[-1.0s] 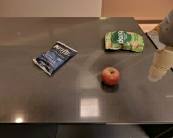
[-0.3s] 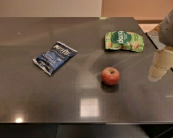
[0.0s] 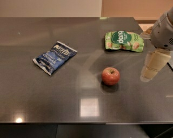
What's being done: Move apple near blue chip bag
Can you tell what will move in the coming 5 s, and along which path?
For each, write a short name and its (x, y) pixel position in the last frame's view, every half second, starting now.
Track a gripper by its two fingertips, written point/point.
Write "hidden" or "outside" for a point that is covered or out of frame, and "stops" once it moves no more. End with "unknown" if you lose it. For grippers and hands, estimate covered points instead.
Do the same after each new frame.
red apple: (111, 77) (111, 77) (111, 77) (111, 77) (111, 77) (107, 72) (103, 67) (95, 62) (79, 57) (70, 58) (65, 58)
robot gripper: (144, 80)/(141, 36) (132, 84)/(127, 44) (122, 88)/(116, 51) (118, 91)/(112, 56) (113, 91)/(109, 61) (108, 84)/(105, 59) (103, 77)/(101, 57) (95, 70)/(93, 54) (79, 65)/(77, 50) (70, 65)/(68, 50) (65, 65)/(64, 50)

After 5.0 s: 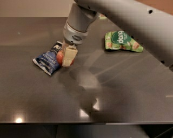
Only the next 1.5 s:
red apple: (65, 58) (66, 60) (70, 62) (73, 63)
robot gripper: (65, 65)/(64, 50) (67, 67)/(65, 52) (70, 71)/(69, 49) (73, 74)/(71, 46)

